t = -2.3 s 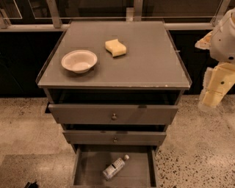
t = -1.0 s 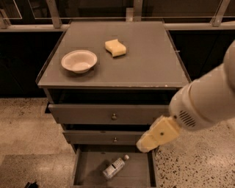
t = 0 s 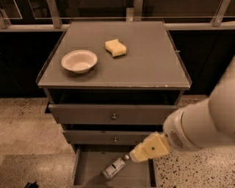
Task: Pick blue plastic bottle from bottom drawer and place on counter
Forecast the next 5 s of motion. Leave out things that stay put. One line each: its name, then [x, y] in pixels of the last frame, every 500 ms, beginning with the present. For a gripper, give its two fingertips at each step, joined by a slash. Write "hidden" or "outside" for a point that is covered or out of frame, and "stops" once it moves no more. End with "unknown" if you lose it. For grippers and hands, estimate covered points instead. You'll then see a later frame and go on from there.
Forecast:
robot gripper with yellow fingers: [132, 157]/[139, 154] [128, 178]/[135, 176] [130, 187]/[136, 187] [130, 186]/[136, 187] [135, 175]/[139, 186] [140, 159]/[144, 178] [139, 153]/[143, 171] [130, 151]/[134, 169] [123, 150]/[127, 167] [119, 152]/[123, 168] [115, 154]/[121, 169]

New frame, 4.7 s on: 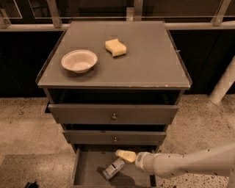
robot gripper with yellow fingers: [117, 153]/[122, 169] [115, 154]/[120, 170] [112, 155]/[118, 171] [110, 156]/[117, 171] [109, 155]/[117, 171] [108, 153]/[117, 170] [107, 154]/[116, 171] [106, 155]/[116, 171] [106, 156]/[116, 171] stops

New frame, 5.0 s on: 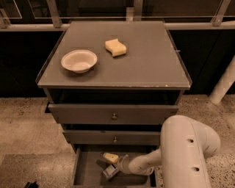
robot gripper with yellow fingers: [104, 155]/[116, 170] [106, 157]/[117, 171] [106, 157]/[118, 172] [106, 156]/[118, 171] [103, 155]/[118, 171] [102, 156]/[118, 172] [102, 156]/[120, 174] [102, 157]/[120, 174] [101, 157]/[119, 174] [101, 158]/[119, 174] [106, 162]/[119, 173]

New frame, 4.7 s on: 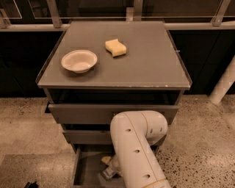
clear plastic bottle with blue label: [115, 168] [115, 168] [116, 168] [117, 169] [115, 169] [112, 168] [117, 169] [122, 170] [125, 171] [129, 171] [131, 171]
robot gripper with yellow fingers: [102, 159]/[119, 174] [107, 164]/[118, 173] [109, 165]/[119, 173] [110, 166]/[119, 173] [109, 165]/[118, 172] [107, 166]/[115, 171] [111, 167]/[119, 172] [116, 169]/[124, 173] [118, 170]/[126, 174] [122, 171]/[128, 175] [123, 172]/[129, 176]

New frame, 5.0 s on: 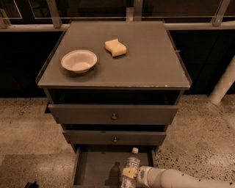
clear plastic bottle with blue label: [131, 171] [131, 167] [131, 162] [130, 156] [129, 150] [129, 148] [129, 135] [127, 117] [122, 100] [123, 97] [129, 86]
robot gripper with yellow fingers: [123, 172]/[129, 176] [123, 168]/[131, 171] [122, 163]/[132, 164] [119, 158]/[133, 158] [117, 153]/[134, 151] [118, 151]/[134, 149] [117, 138]/[135, 136] [115, 120]/[133, 119] [109, 103]/[127, 102] [111, 100]/[128, 99] [117, 89]/[133, 88]

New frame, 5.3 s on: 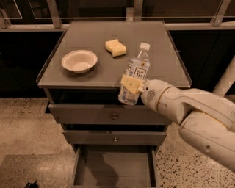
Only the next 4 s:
clear plastic bottle with blue label: [135, 76] [142, 61] [146, 48] [147, 41] [145, 44] [145, 44] [144, 45] [140, 51] [136, 62]
robot gripper with yellow fingers: [122, 79]/[138, 78] [130, 67]/[144, 64] [134, 57]/[148, 52] [136, 51]/[149, 45] [136, 52]/[148, 46] [136, 52]/[148, 46] [134, 54]/[149, 45] [131, 55]/[153, 45] [130, 59]/[158, 44]

